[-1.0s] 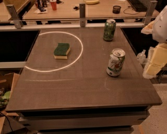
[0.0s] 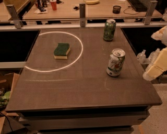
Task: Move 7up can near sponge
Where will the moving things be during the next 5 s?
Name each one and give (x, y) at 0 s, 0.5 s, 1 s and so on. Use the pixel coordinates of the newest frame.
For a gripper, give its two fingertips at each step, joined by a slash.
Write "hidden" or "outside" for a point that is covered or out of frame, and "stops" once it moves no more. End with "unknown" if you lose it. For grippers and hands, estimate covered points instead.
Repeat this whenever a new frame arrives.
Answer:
white robot gripper with yellow fingers: (145, 77)/(152, 36) (149, 79)/(163, 42) (151, 81)/(166, 46) (151, 83)/(166, 50) (147, 84)/(165, 51) (141, 84)/(161, 52) (129, 82)/(152, 55) (120, 79)/(141, 53) (110, 76)/(131, 51) (106, 73)/(124, 51) (104, 65)/(117, 54)

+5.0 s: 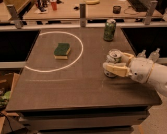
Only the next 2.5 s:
7up can: (113, 64) (110, 62) (105, 56) (98, 50) (89, 47) (80, 45)
white robot gripper with yellow fingers: (104, 65)/(117, 54) (102, 62)/(114, 53) (97, 55)/(108, 46) (91, 48)/(101, 40) (81, 46)/(90, 38) (72, 45)/(80, 36)

